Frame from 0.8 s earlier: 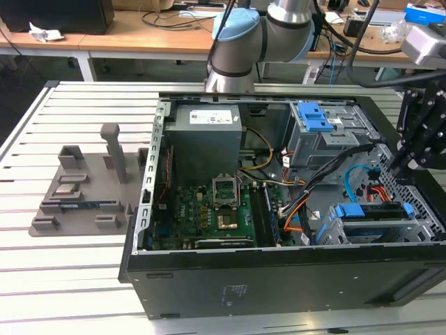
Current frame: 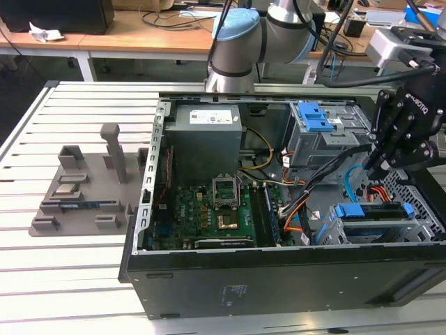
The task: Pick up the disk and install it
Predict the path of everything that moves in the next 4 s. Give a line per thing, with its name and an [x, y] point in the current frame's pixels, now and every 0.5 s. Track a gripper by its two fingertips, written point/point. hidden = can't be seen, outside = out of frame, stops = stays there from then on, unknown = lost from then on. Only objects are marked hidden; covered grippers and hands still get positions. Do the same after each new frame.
black Robotiq gripper: [373, 180]/[367, 169] [372, 183]/[367, 172] [372, 186]/[367, 176] [373, 196]/[368, 186] [374, 204]/[370, 194] [376, 207]/[372, 198] [376, 208]/[372, 199] stops

